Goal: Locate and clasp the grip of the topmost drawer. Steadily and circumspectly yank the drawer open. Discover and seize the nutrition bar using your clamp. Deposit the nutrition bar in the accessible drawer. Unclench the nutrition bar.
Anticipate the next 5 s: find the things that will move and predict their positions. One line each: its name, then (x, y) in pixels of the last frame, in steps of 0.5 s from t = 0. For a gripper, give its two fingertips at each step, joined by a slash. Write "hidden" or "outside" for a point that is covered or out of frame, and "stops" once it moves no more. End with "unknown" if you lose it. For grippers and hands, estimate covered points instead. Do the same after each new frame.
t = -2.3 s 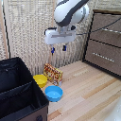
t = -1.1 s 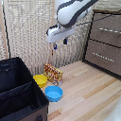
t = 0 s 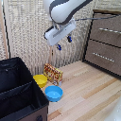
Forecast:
gripper: (69, 42)/(61, 48) (72, 42)/(64, 51) (74, 41)/(68, 51) (73, 37)/(69, 48) (72, 31)/(68, 43) (80, 25)/(76, 37) (87, 23)/(84, 35) (94, 22)/(91, 34) (105, 26)/(101, 38) (116, 25)/(111, 36) (116, 26)/(112, 36)

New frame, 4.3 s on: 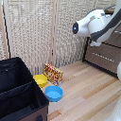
brown fabric drawer with metal handle: (107, 30) (107, 30) (107, 30) (106, 31) (104, 33) (101, 35) stops
gripper: (112, 26)/(107, 37) (118, 25)/(113, 36) (116, 29)/(114, 35) (113, 31)/(113, 33) (105, 34)/(104, 36) (97, 39)/(96, 41) (96, 38)/(94, 45) (90, 36)/(86, 47) (87, 39)/(83, 50) (88, 43)/(82, 53) (83, 48)/(77, 58)

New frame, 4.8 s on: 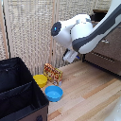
yellow granola bar box: (53, 74) (53, 74) (53, 74) (53, 74) (53, 74) (53, 75) (52, 75) (53, 74) (56, 66) (61, 53) (64, 40)
gripper: (86, 46)/(79, 56) (79, 51)/(72, 59) (70, 54)/(63, 61) (62, 56)/(54, 62) (53, 61)/(45, 66) (52, 68)/(44, 71) (51, 70)/(46, 73) (51, 71)/(49, 72) (54, 61)/(52, 62) (58, 49)/(56, 50) (61, 36)/(59, 37)

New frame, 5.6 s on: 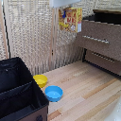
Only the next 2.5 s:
yellow granola bar box: (70, 20) (75, 6) (83, 3) (91, 0) (100, 0) (104, 5)
gripper: (68, 16)/(65, 17) outside/(70, 0) outside outside outside (104, 1)/(100, 1)

